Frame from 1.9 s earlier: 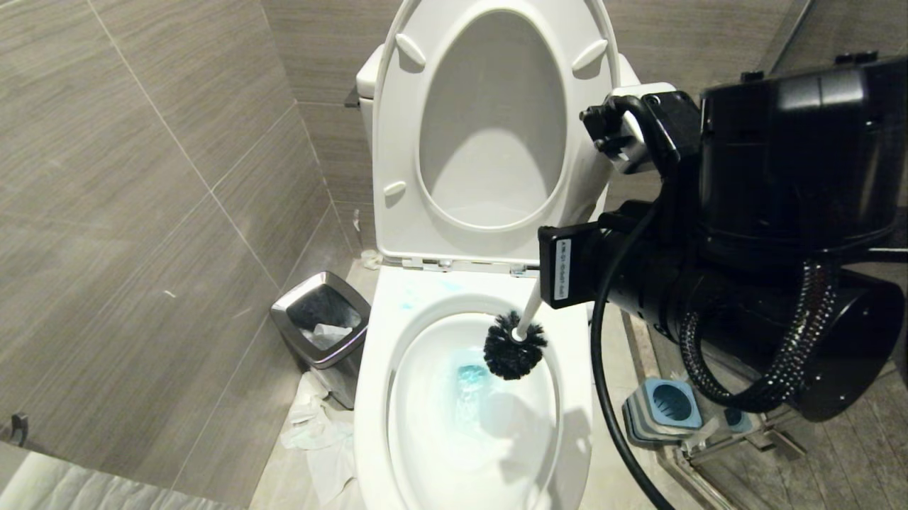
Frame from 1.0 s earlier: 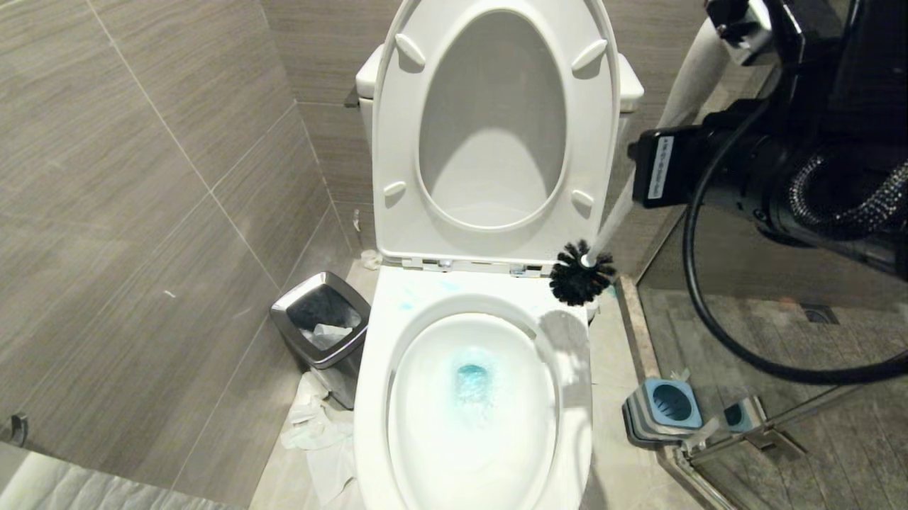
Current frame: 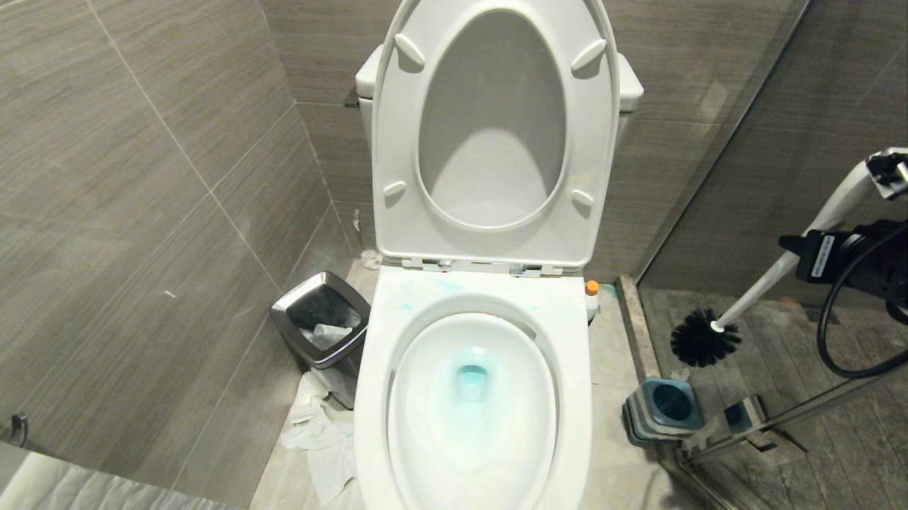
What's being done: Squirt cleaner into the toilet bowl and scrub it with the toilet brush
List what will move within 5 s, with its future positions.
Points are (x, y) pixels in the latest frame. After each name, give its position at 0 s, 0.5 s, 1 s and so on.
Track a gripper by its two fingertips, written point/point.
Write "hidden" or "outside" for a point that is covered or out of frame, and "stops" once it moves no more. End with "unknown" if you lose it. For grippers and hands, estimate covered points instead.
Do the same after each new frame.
toilet brush with white handle: (787, 252) (766, 296) (753, 334) (740, 345) (726, 346) (716, 350) (710, 360) (703, 369) stops
robot's right gripper: (781, 240)/(793, 241) (758, 284)/(768, 285) (750, 322)/(760, 322) (739, 329)/(749, 328) (724, 327)/(733, 327) (712, 335)/(721, 335) (704, 347)/(712, 347) (700, 356)/(708, 355) (687, 365)/(724, 364) (708, 384)/(763, 382) (774, 373)/(857, 363)

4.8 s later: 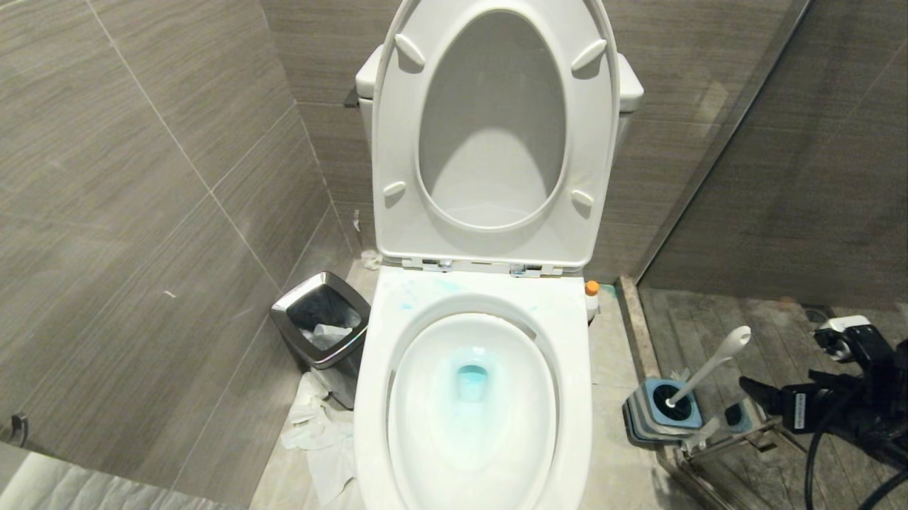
robot's right gripper: (740, 382)/(809, 377) (854, 358)/outside outside outside outside outside outside outside outside outside outside

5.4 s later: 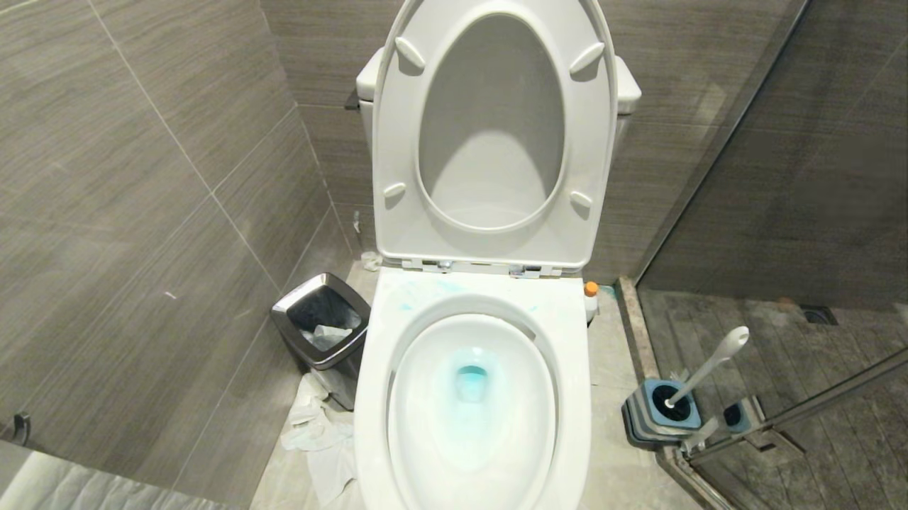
robot's left gripper: outside outside outside outside outside outside (65, 116)/(68, 116) (130, 64)/(132, 64) outside outside outside

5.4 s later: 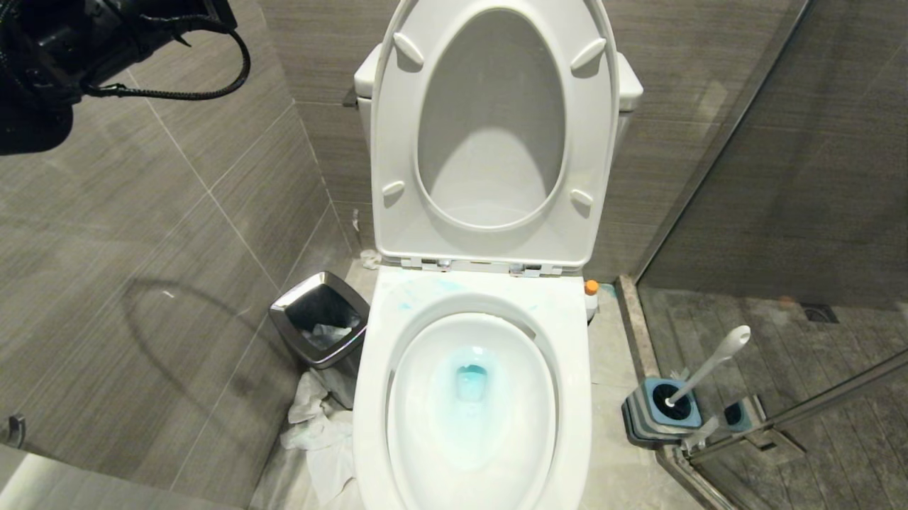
toilet brush with white handle: (702, 374) (702, 374) (702, 374) (706, 370) (714, 362) (724, 355) (738, 346) (748, 341) stops
white toilet seat and lid: (494, 122) (494, 122) (494, 122) (496, 115) (500, 100) (504, 89) (508, 76) (512, 68) stops

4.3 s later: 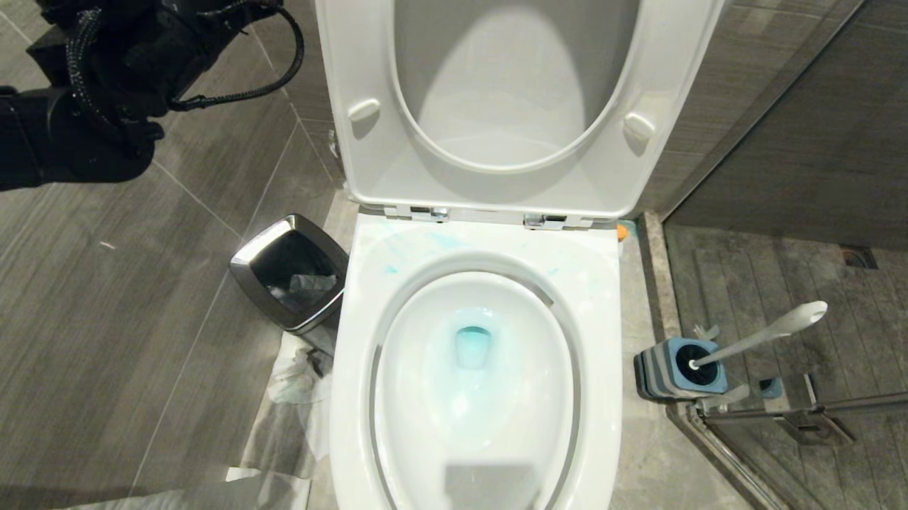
robot's left gripper: outside outside outside (323, 1)/(325, 1) (339, 34)/(340, 34) (341, 39)/(342, 39) (332, 19)/(333, 19) outside outside outside outside

